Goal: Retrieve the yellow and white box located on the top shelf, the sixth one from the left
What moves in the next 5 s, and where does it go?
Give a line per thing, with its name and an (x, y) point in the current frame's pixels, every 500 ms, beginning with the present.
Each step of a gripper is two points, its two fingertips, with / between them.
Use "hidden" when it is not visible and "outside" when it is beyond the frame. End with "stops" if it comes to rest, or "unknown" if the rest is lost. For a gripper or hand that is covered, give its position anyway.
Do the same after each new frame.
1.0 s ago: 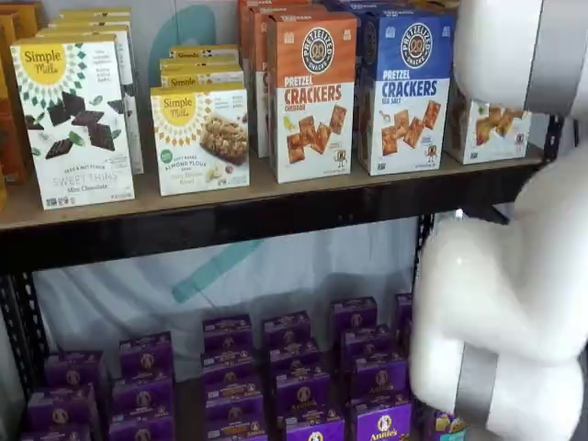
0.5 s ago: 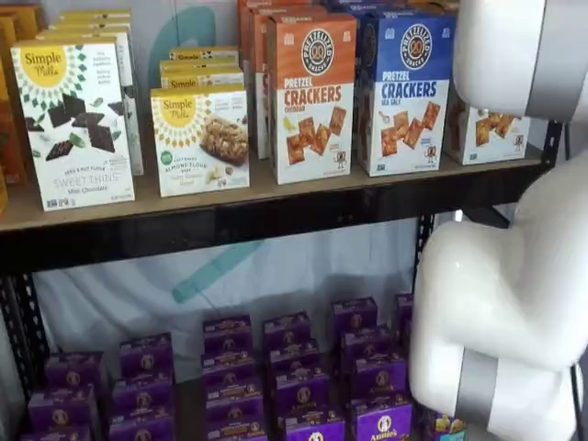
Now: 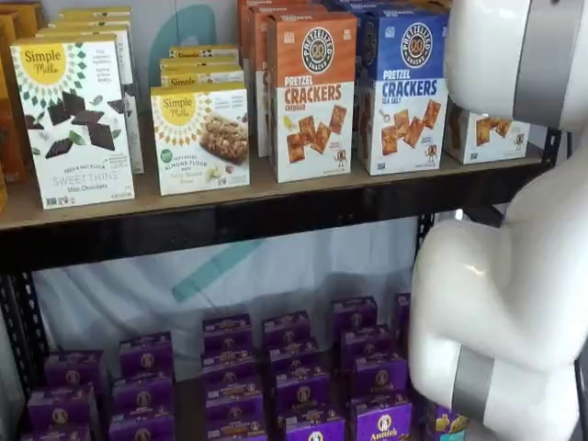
robot gripper: (472, 60)/(555, 60) (465, 67)/(552, 67) (468, 65)/(553, 65) (470, 62)/(551, 62) (472, 60)/(548, 60) (472, 58)/(545, 58) stops

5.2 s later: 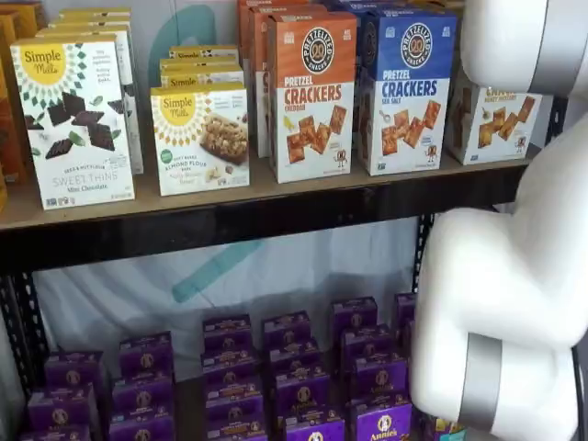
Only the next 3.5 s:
yellow and white pretzel crackers box: (501, 89) (501, 89) (501, 89) (501, 89) (508, 91) (518, 96) (525, 112) (519, 125)
robot gripper: (478, 57)/(541, 59) (478, 57)/(541, 59) (478, 57)/(541, 59) (478, 57)/(541, 59) (485, 58)/(550, 60) (494, 62)/(562, 64) (500, 76)/(573, 78) (492, 85)/(570, 87)

